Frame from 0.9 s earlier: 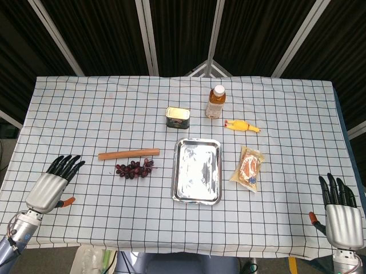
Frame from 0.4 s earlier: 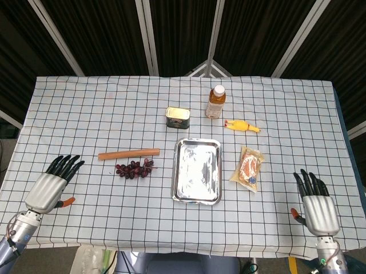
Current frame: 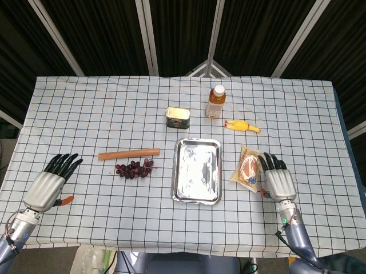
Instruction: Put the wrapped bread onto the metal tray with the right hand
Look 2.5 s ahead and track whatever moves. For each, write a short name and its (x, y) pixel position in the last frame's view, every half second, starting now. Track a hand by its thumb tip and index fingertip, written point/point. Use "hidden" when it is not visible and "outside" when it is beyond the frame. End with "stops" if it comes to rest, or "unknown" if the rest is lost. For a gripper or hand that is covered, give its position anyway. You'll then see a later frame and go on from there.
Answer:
wrapped bread: (248, 168) (247, 169) (243, 173) (216, 177) (191, 179) (190, 180)
right hand: (262, 190)/(259, 156) (254, 185)/(250, 155) (247, 184)/(244, 158) (220, 186)/(217, 161) (194, 188)/(190, 159) (191, 188)/(187, 154)

